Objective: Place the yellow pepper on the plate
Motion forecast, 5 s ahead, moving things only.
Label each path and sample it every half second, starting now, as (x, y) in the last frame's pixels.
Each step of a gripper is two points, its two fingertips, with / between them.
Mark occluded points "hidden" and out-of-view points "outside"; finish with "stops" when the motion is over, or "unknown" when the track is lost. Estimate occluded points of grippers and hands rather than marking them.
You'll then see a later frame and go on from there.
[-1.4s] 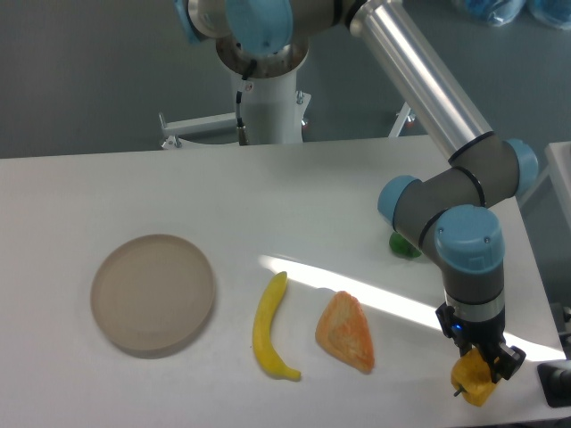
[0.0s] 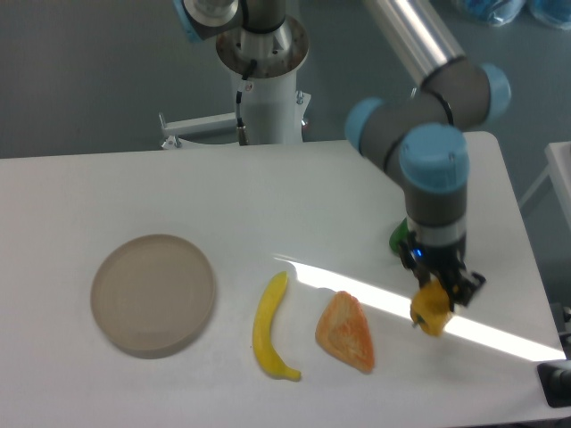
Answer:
yellow bell pepper: (432, 307) (350, 255) (243, 244) (183, 258) (169, 278) (163, 286) stops
gripper: (457, 314)/(433, 298) (372, 247)/(348, 234) (256, 237)/(231, 228) (190, 255)/(165, 248) (181, 276)/(157, 268) (179, 283)/(155, 276) (179, 282)/(156, 274) (174, 281)/(152, 273) (175, 282)/(148, 272) (183, 280)/(139, 264) (245, 259)/(199, 247)

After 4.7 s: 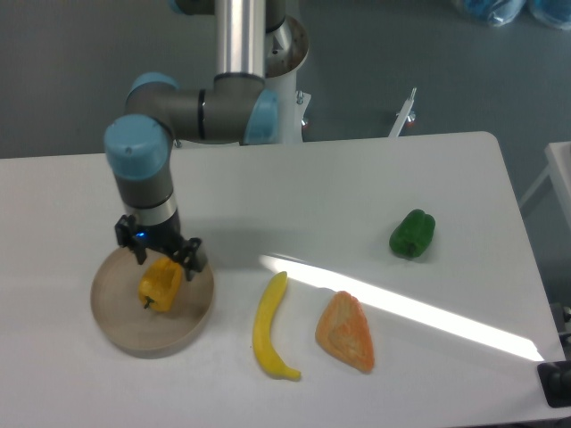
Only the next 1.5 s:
gripper: (183, 278)/(138, 262) (282, 252)/(236, 239) (399, 251)/(350, 235) (442, 271)/(395, 249)

